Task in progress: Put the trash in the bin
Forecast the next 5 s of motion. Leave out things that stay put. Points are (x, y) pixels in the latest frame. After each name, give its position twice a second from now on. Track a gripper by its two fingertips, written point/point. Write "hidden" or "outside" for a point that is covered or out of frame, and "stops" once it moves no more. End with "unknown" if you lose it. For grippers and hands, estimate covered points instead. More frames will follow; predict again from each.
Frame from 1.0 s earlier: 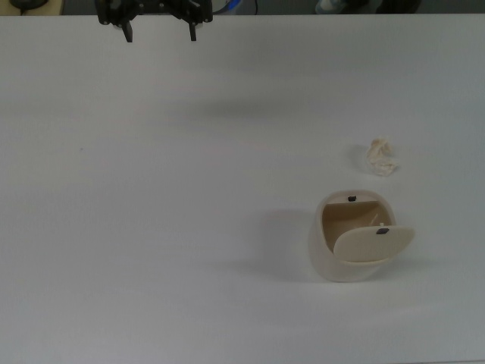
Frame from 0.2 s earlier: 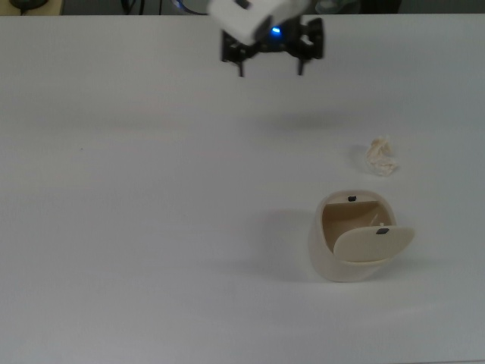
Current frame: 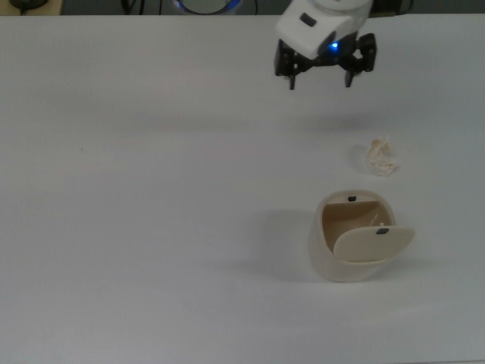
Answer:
crumpled white paper: (382, 157) (382, 157) (382, 157) (384, 158) (379, 158) (374, 164) (389, 165) (379, 174) (358, 200) (346, 226) (340, 229)
gripper: (293, 86)/(344, 84) (345, 113)/(389, 117) (343, 134)/(383, 140) (355, 136)/(396, 142) (361, 142)/(392, 147) (366, 154)/(380, 156) (378, 160)/(385, 161) (387, 154)/(396, 156) (337, 207)/(344, 208) (350, 198)/(378, 207) (334, 141)/(387, 154)

